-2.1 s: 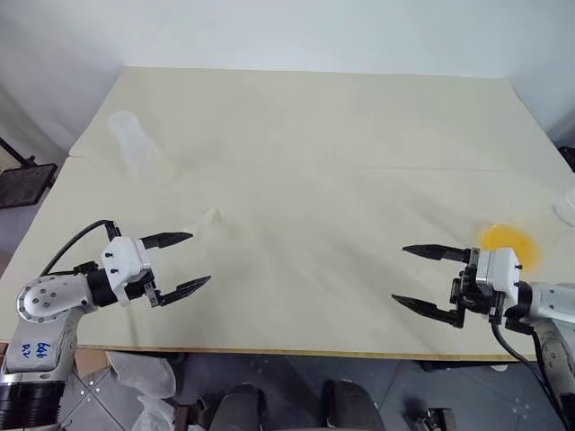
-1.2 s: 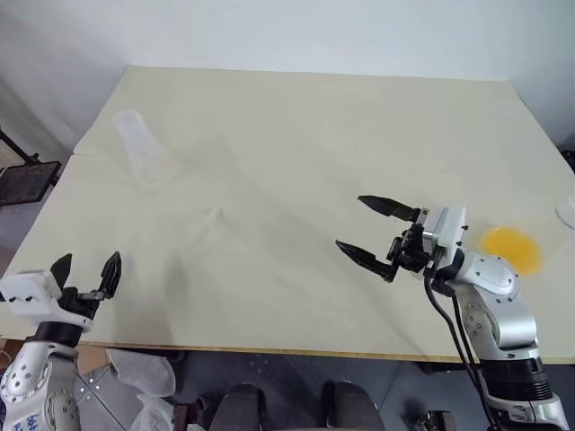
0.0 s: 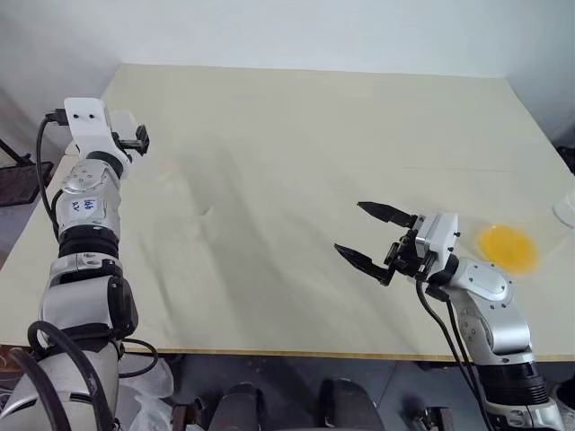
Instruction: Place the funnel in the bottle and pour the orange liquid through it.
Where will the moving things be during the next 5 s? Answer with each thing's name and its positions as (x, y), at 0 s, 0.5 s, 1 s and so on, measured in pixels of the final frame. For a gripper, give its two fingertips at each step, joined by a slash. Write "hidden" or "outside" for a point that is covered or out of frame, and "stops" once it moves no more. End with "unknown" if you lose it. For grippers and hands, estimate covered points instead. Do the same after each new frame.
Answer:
frosted plastic bottle: (140, 150) (153, 144) (229, 143) (331, 205) stops
small clear funnel: (206, 226) (206, 226) (206, 226) hidden hidden hidden hidden (206, 226) (206, 226) (209, 199) (214, 165)
left gripper: (107, 131)/(144, 126) (130, 121)/(157, 118) (218, 107)/(243, 118) (340, 176)/(348, 205) (341, 178)/(349, 216) (285, 195)/(303, 226) (229, 219)/(256, 243) (174, 242)/(210, 260) (197, 224)/(231, 235) (206, 197)/(226, 205) (217, 164)/(222, 167)
right gripper: (357, 204)/(334, 244) (365, 206)/(341, 246) (400, 216)/(370, 255) (428, 234)/(392, 271) (429, 231)/(391, 267) (405, 232)/(375, 271) (377, 233)/(356, 276) (348, 233)/(337, 281) (358, 239)/(342, 285) (369, 241)/(351, 285) (383, 243)/(361, 285)

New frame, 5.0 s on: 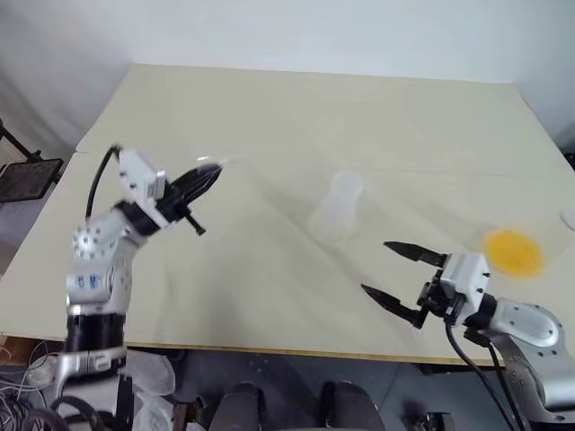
small clear funnel: (214, 165) (306, 140) (325, 155) (339, 169) (345, 174) (341, 173) stops
large clear juice bottle: (534, 228) (534, 228) (534, 228) (534, 228) (534, 228) (534, 228) (534, 228) (534, 228) (533, 227) (523, 200) (474, 164)
left gripper: (217, 164)/(222, 167) (304, 144)/(308, 152) (322, 156)/(323, 164) (340, 155)/(334, 179) (329, 155)/(322, 196) (280, 173)/(287, 211) (276, 189)/(287, 226) (282, 188)/(295, 226) (287, 186)/(300, 225) (285, 184)/(299, 222) (276, 180)/(292, 217)
right gripper: (383, 243)/(361, 285) (431, 236)/(394, 267) (433, 224)/(391, 251) (432, 222)/(389, 249) (468, 232)/(425, 250) (557, 259)/(515, 258) (573, 236)/(543, 230) (573, 212)/(547, 207) (573, 196)/(544, 193) (563, 170)/(528, 170) (497, 131)/(457, 146)

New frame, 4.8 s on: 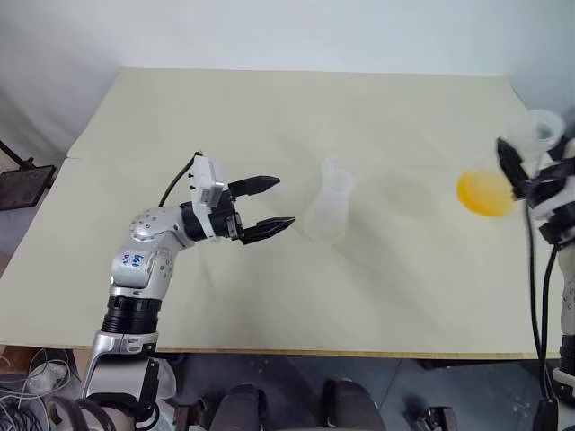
large clear juice bottle: (508, 164) (424, 163) (422, 152) (419, 138) (414, 122) (410, 119) (408, 115) (409, 108) (410, 102) (412, 99) (414, 96)
left gripper: (280, 181)/(296, 218) (269, 180)/(287, 215) (273, 185)/(291, 220) (278, 186)/(296, 221) (281, 185)/(300, 220) (284, 184)/(303, 219) (284, 182)/(304, 217) (286, 182)/(306, 217) (288, 182)/(308, 216) stops
right gripper: (544, 135)/(499, 137) (425, 126)/(394, 158) (401, 124)/(380, 160) (384, 119)/(371, 159) (373, 116)/(368, 159) (368, 118)/(365, 161) (363, 117)/(363, 160) (361, 113)/(363, 157) (360, 111)/(364, 155) stops

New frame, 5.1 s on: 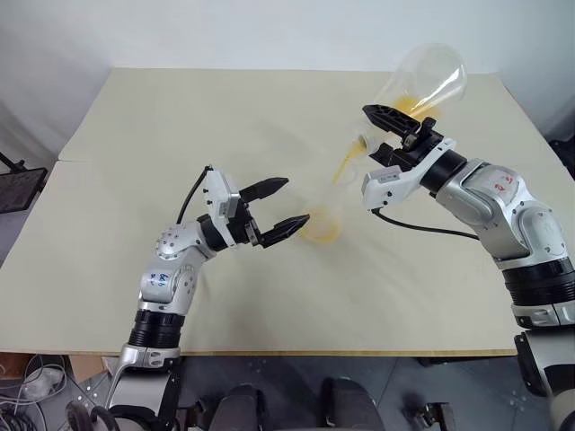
large clear juice bottle: (414, 95) (414, 93) (415, 92) (414, 89) (415, 87) (415, 87) (409, 90) (412, 87) (416, 84) (418, 83) (417, 78)

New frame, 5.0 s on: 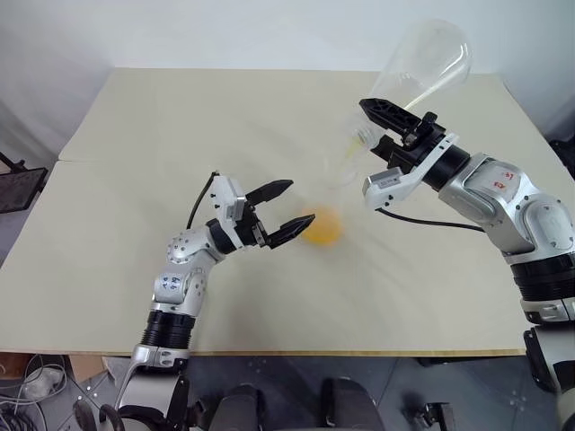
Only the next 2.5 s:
large clear juice bottle: (417, 78) (415, 78) (419, 95) (469, 133) (521, 207) (520, 215)
right gripper: (358, 101)/(367, 146) (358, 102)/(366, 147) (395, 76)/(377, 125) (500, 86)/(461, 106) (566, 170)/(524, 172) (573, 183)/(530, 181)

